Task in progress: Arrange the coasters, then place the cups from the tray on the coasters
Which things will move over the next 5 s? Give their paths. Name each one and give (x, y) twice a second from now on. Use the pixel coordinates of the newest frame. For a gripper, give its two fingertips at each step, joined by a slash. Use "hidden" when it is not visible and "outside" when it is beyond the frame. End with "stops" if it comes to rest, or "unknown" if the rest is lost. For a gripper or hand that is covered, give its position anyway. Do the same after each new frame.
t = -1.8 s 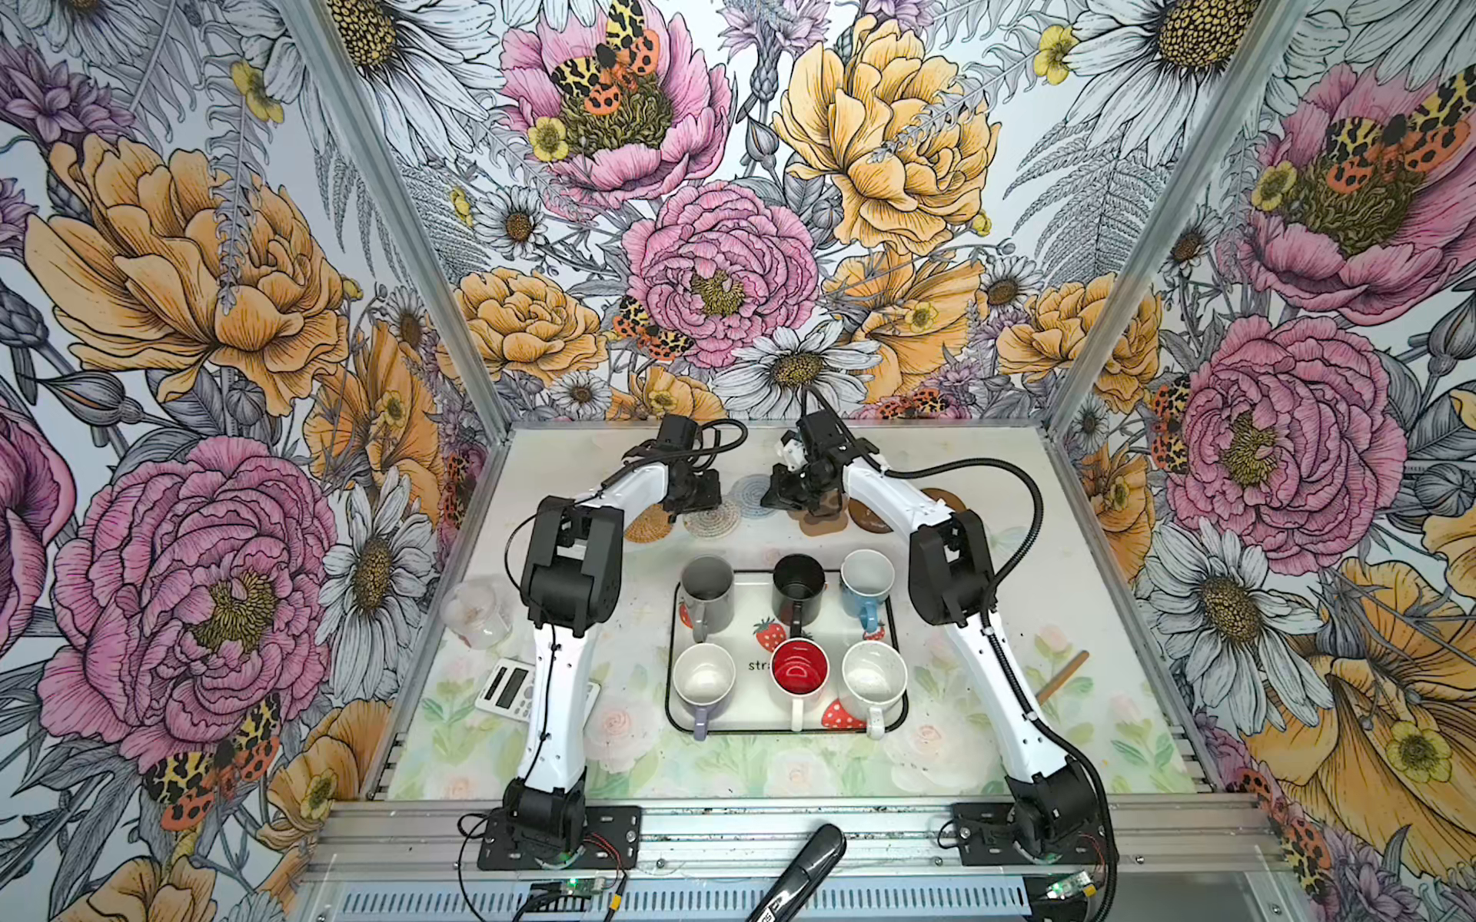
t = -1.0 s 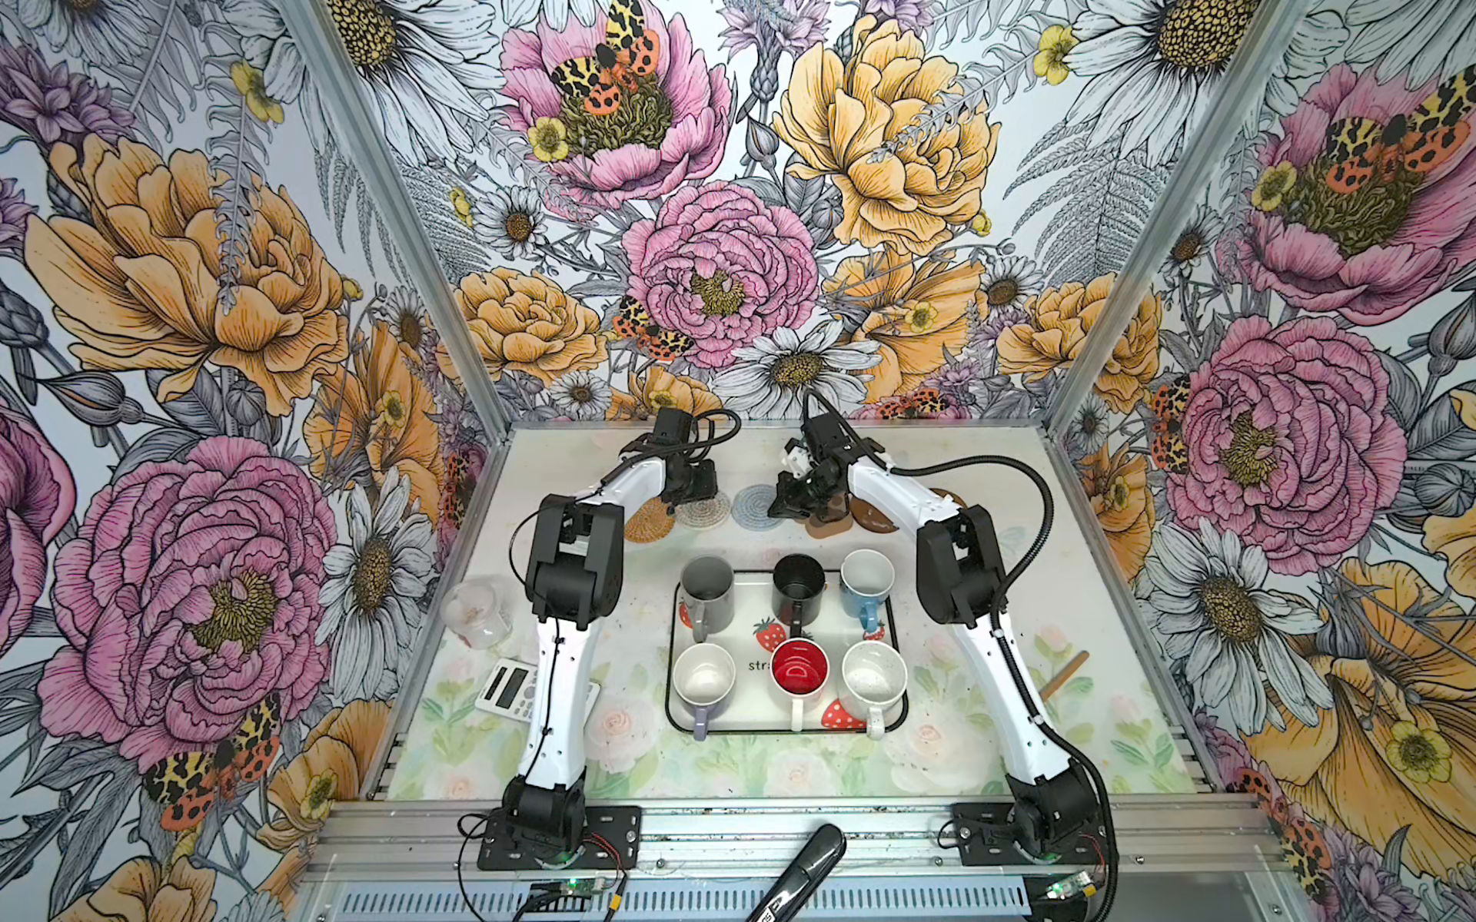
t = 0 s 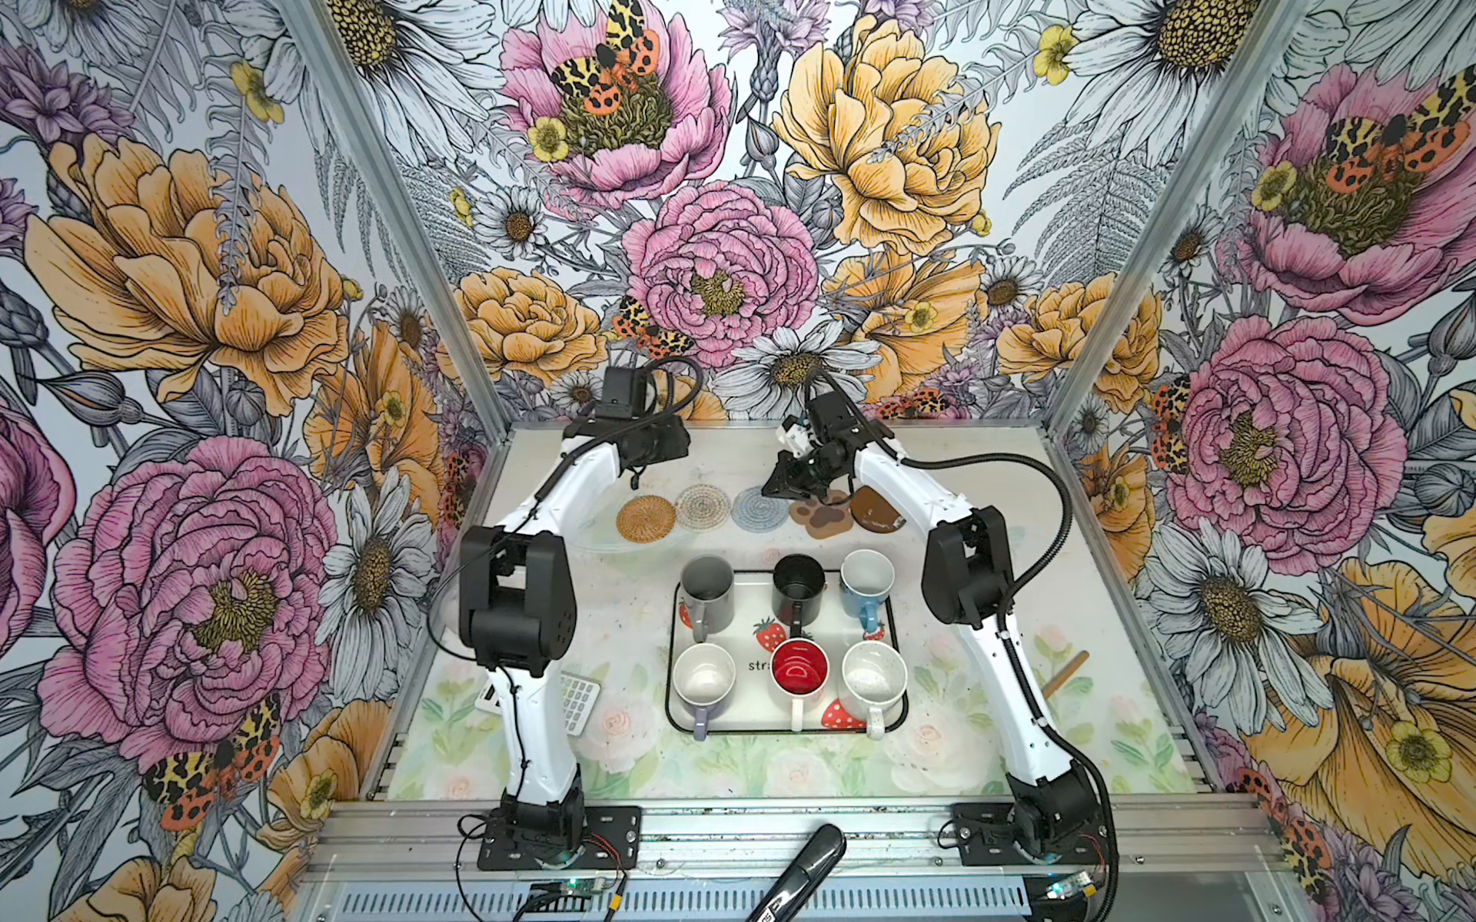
left gripper: (664, 461)/(685, 454) (623, 509)/(643, 502) (629, 520)/(650, 513) (634, 516)/(655, 509) (636, 507)/(655, 500) (637, 476)/(658, 469) (675, 470)/(696, 464) (726, 489)/(747, 485) stops
right gripper: (763, 489)/(777, 498) (789, 461)/(803, 470) (802, 485)/(816, 494) (807, 486)/(821, 496) (814, 481)/(828, 490) (843, 480)/(857, 493) (858, 523)/(872, 541) (857, 580)/(871, 601) (853, 591)/(872, 608) (860, 602)/(880, 613) (860, 605)/(877, 611)

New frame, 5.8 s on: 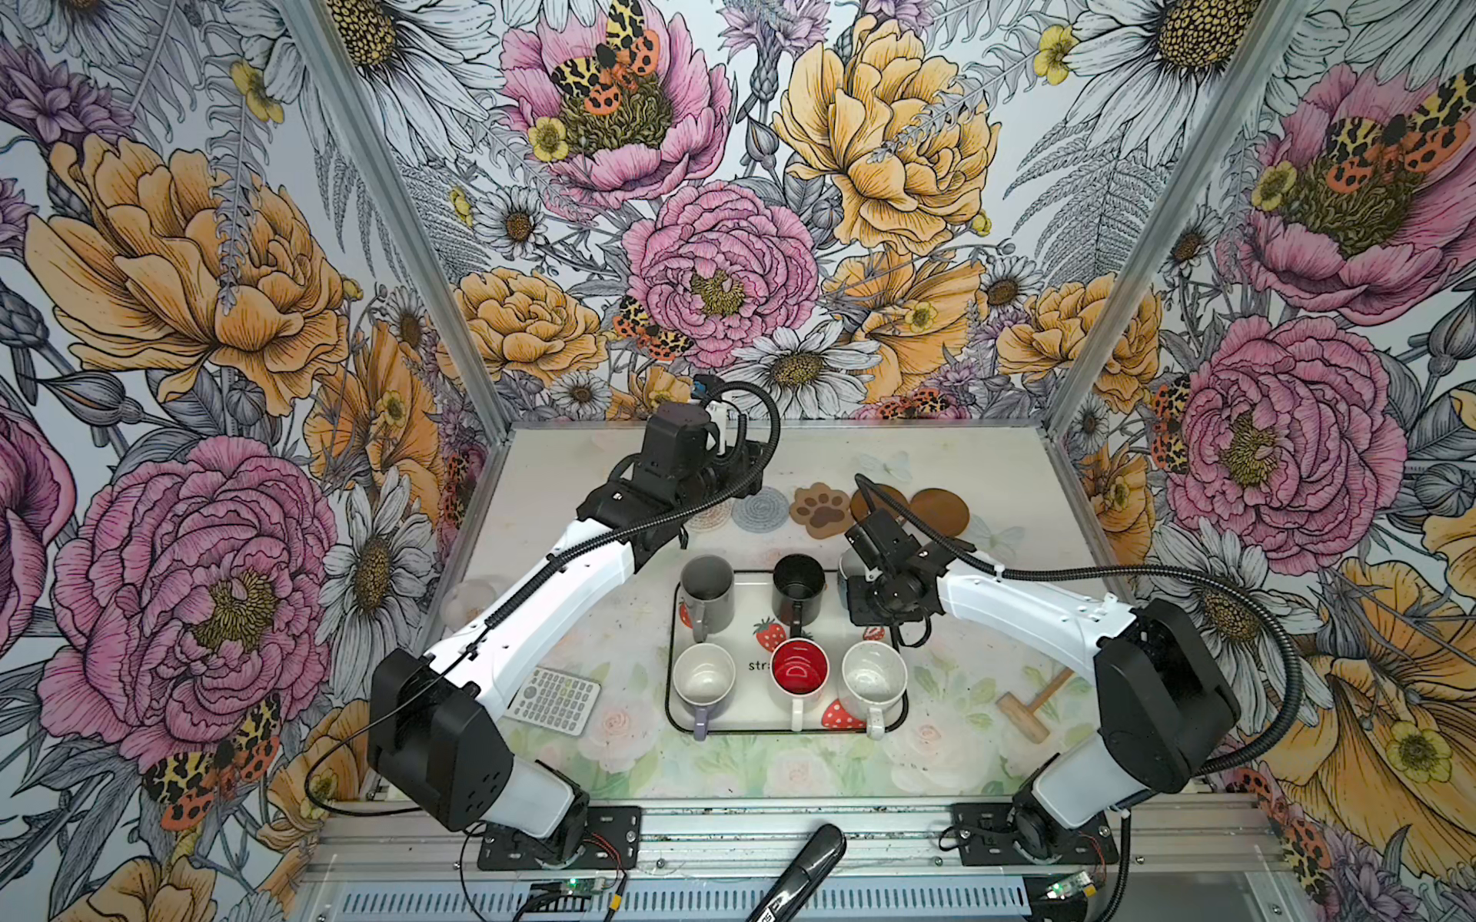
light blue mug: (865, 581) (883, 557) (909, 524) (934, 491) (952, 487) (953, 490) (951, 493) (950, 493) (950, 493) (950, 493) hidden
left gripper: (738, 493)/(759, 489) (736, 495)/(756, 490) (732, 496)/(753, 492) (729, 498)/(750, 493) (727, 498)/(748, 493) (726, 498)/(747, 493) (726, 498)/(747, 493) (725, 498)/(746, 493) (720, 496)/(741, 491) (707, 549)/(732, 547) (704, 611)/(731, 609)
right gripper: (860, 609)/(872, 609) (878, 584)/(890, 584) (903, 550)/(914, 552) (927, 516)/(939, 519) (946, 508)/(957, 510) (946, 511)/(958, 513) (944, 513)/(955, 516) (943, 514)/(955, 516) (939, 510)/(957, 514) (921, 481)/(938, 492) (905, 492)/(919, 506)

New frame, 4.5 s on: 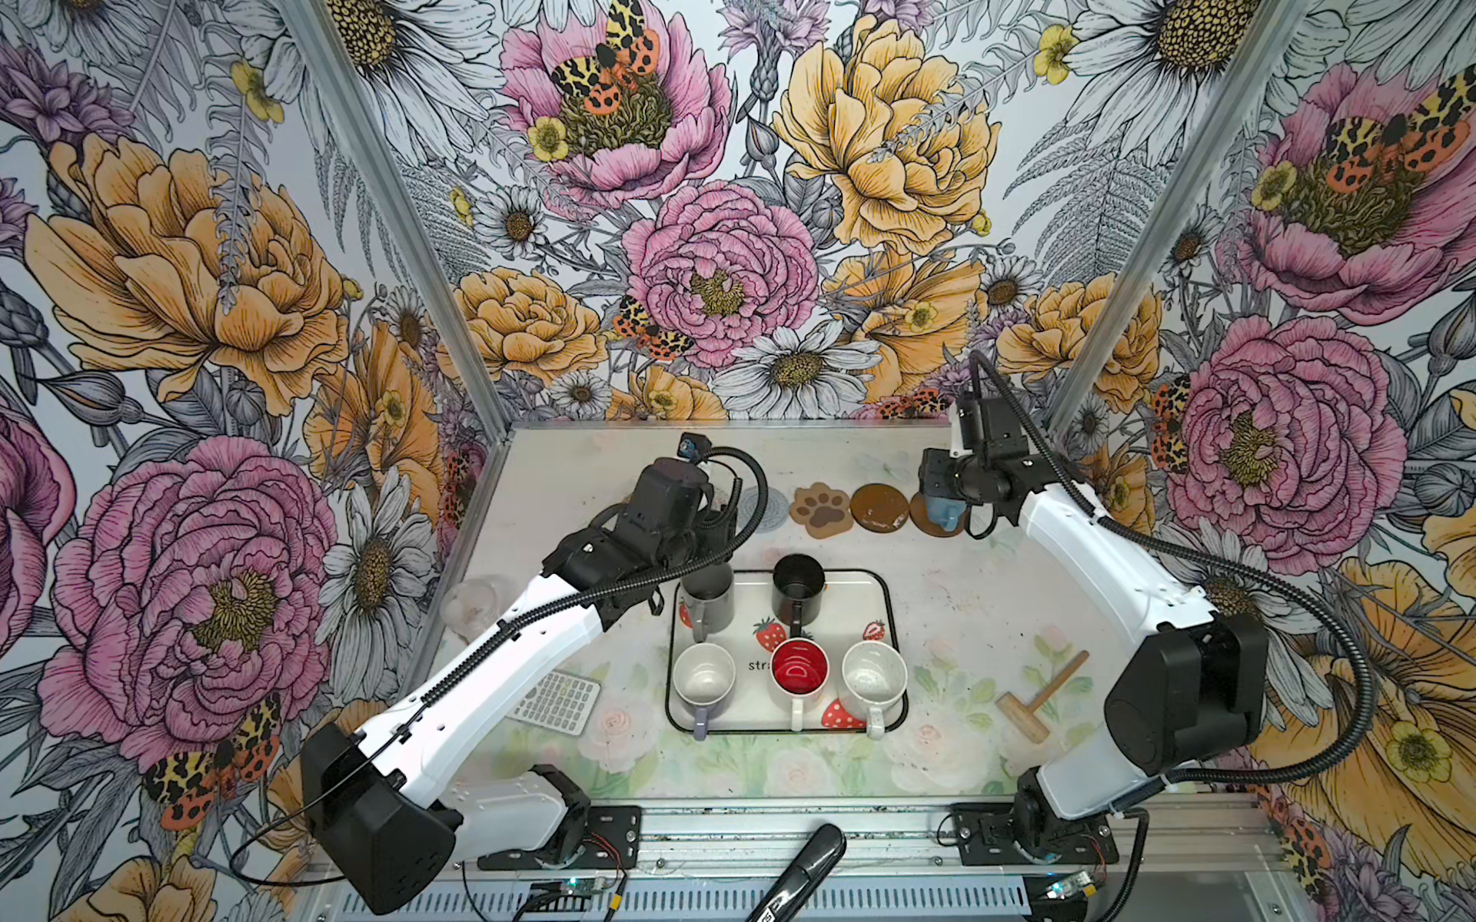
grey mug: (708, 592) hidden hidden hidden hidden (698, 571) (662, 510) (649, 485) stops
left gripper: (706, 553)/(731, 551) (703, 615)/(731, 613) (697, 631)/(722, 631) (697, 627)/(717, 627) (697, 623)/(712, 623) (688, 604)/(699, 604) (655, 542)/(666, 542) (646, 520)/(657, 520) stops
right gripper: (920, 479)/(936, 491) (904, 493)/(918, 507) (897, 489)/(911, 505) stops

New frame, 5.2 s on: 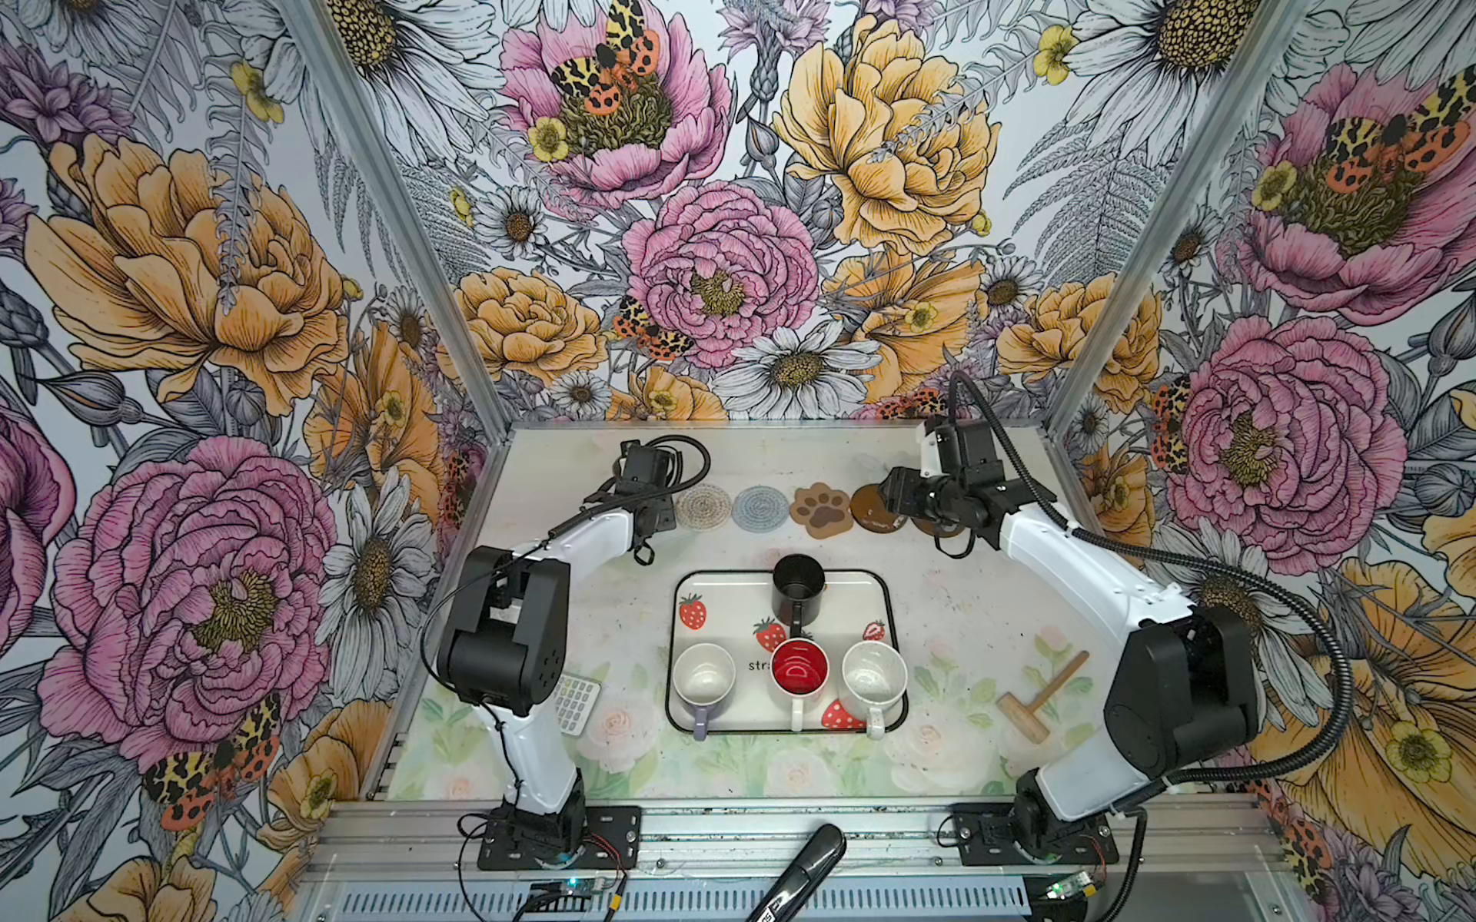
black mug: (798, 590) (798, 590) (798, 590) (798, 590) (798, 590) (798, 590) (798, 590) (798, 590) (802, 583) (823, 552) (863, 494)
left gripper: (641, 514)/(660, 514) (648, 507)/(671, 507) (676, 509)/(700, 507) (692, 511)/(717, 508) (686, 518)/(713, 516) stops
right gripper: (886, 491)/(899, 507) (873, 501)/(887, 517) (833, 531)/(849, 549) (810, 565)/(826, 583) (798, 602)/(818, 617) (787, 619)/(809, 630) (787, 622)/(806, 629) (791, 622)/(805, 626) (801, 616)/(812, 618) (823, 585)/(835, 588) (859, 526)/(870, 528)

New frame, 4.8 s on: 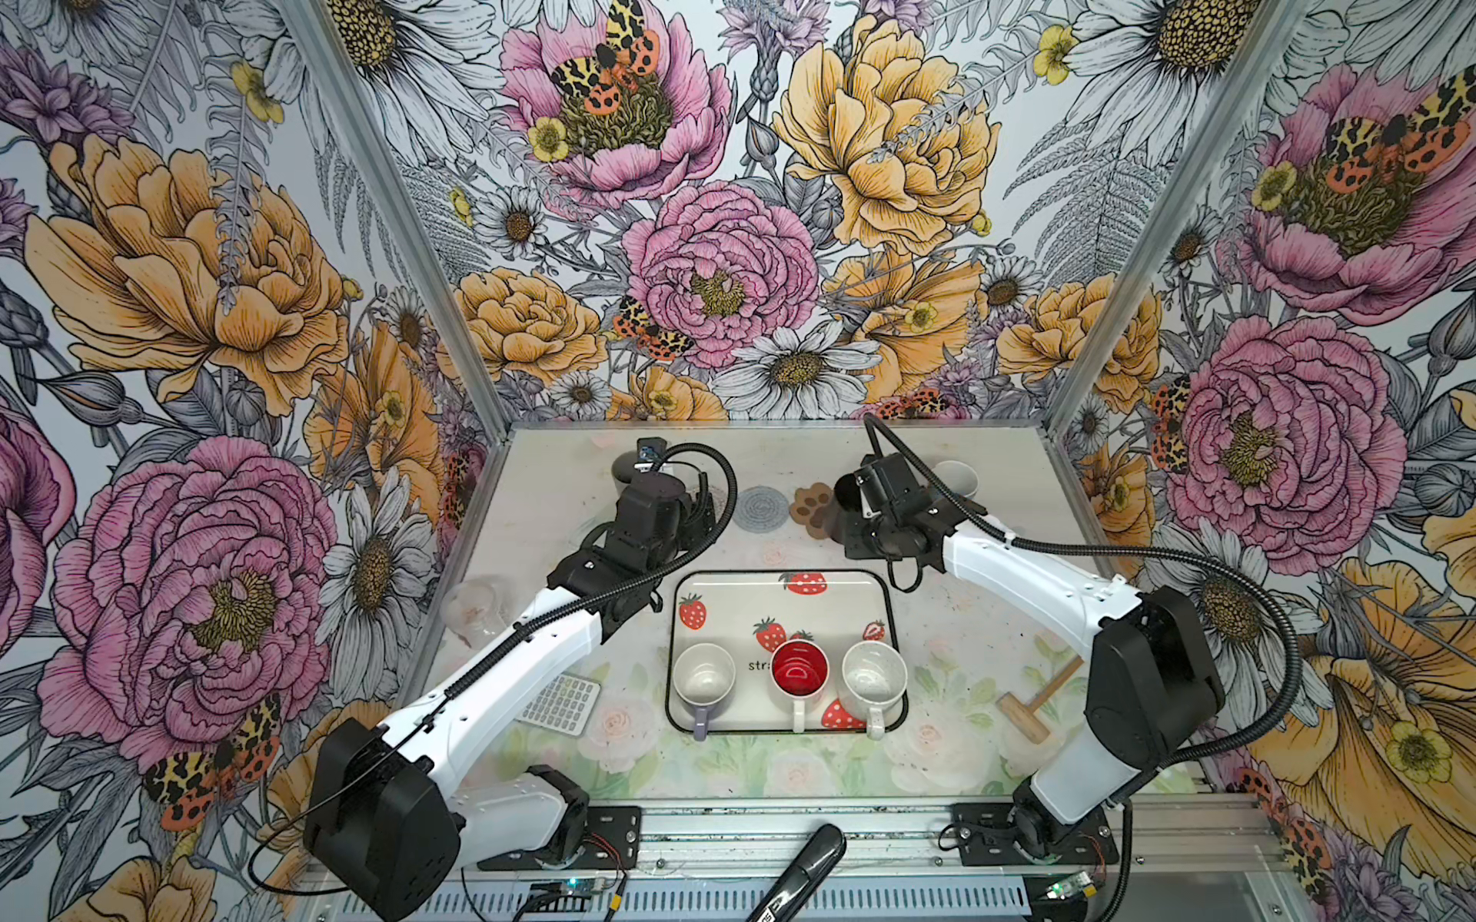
black mug: (856, 507) (876, 468) (882, 478) (886, 485) (886, 488) (886, 489) (886, 489) hidden hidden hidden hidden
left gripper: (683, 521)/(710, 519) (676, 516)/(703, 514) (678, 512)/(705, 510) (681, 512)/(708, 509) (682, 512)/(710, 509) (683, 514)/(710, 511) (681, 521)/(709, 519) (671, 560)/(699, 558) (683, 645)/(711, 645) (692, 712)/(720, 712) (687, 722)/(715, 722)
right gripper: (851, 539)/(863, 542) (874, 498)/(886, 500) (876, 502)/(888, 504) (876, 505)/(888, 507) (876, 507)/(888, 509) (875, 507)/(892, 511) (869, 498)/(889, 506) (843, 499)/(862, 512) (837, 501)/(855, 514) stops

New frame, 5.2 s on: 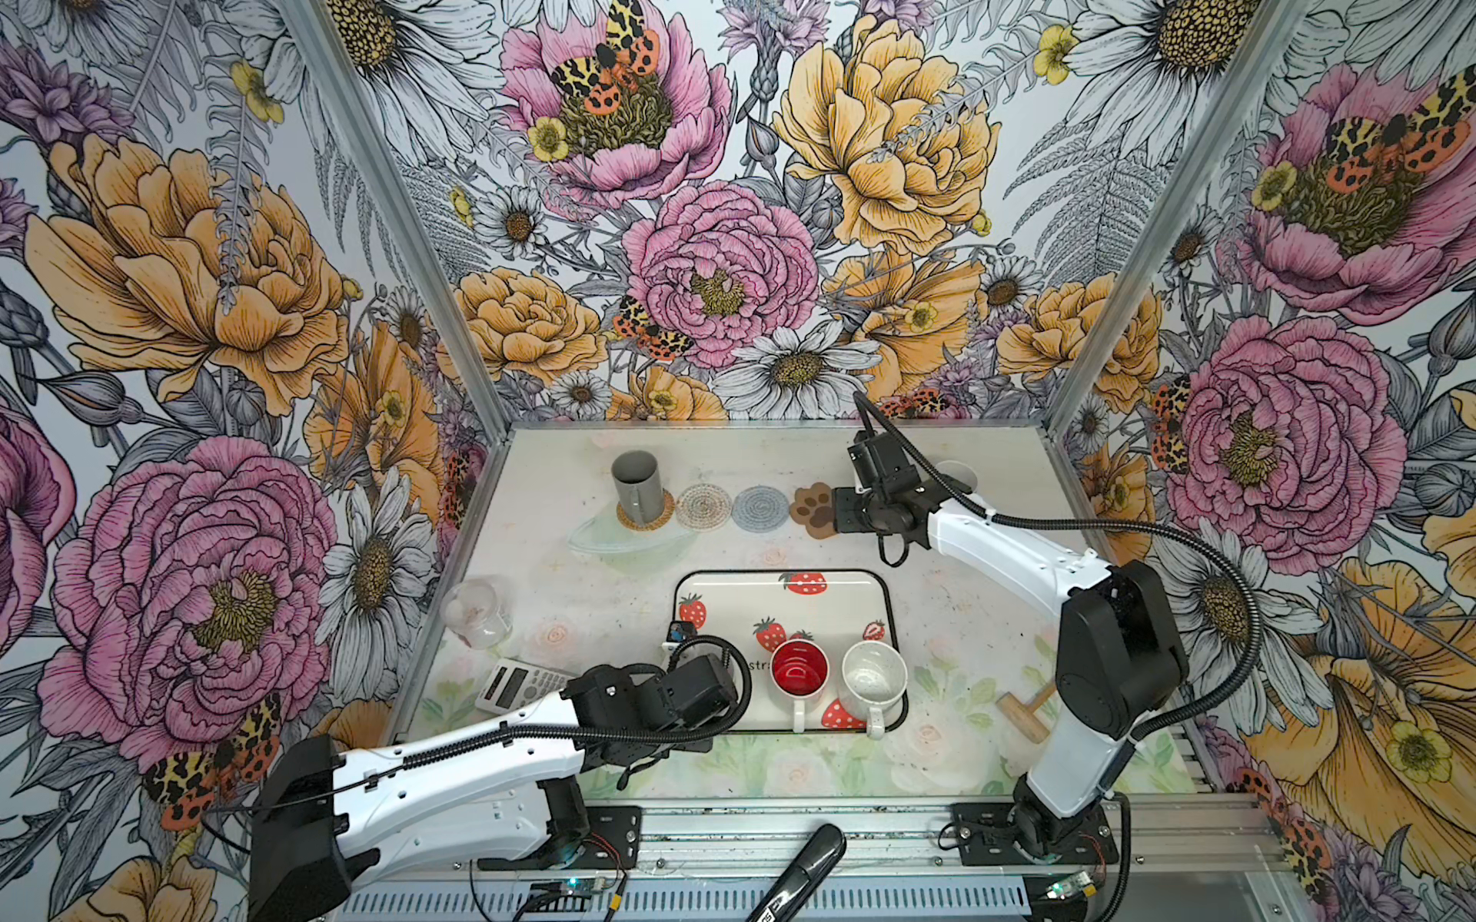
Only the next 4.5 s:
white mug with lavender handle: (703, 680) hidden hidden hidden hidden hidden hidden hidden hidden (703, 496)
left gripper: (685, 726)/(713, 726) (694, 726)/(708, 726) (703, 708)/(715, 708) (706, 606)/(717, 606) (703, 514)/(715, 514) (701, 509)/(713, 509) (703, 513)/(715, 513) (701, 516)/(715, 516) (711, 507)/(729, 507) (720, 497)/(744, 497)
right gripper: (833, 507)/(851, 521) (833, 509)/(851, 523) (833, 512)/(851, 526) (835, 514)/(853, 528) (856, 512)/(874, 526) (858, 514)/(876, 528) (858, 514)/(876, 528) (858, 514)/(876, 528) (856, 538)/(874, 556) (854, 562)/(871, 584)

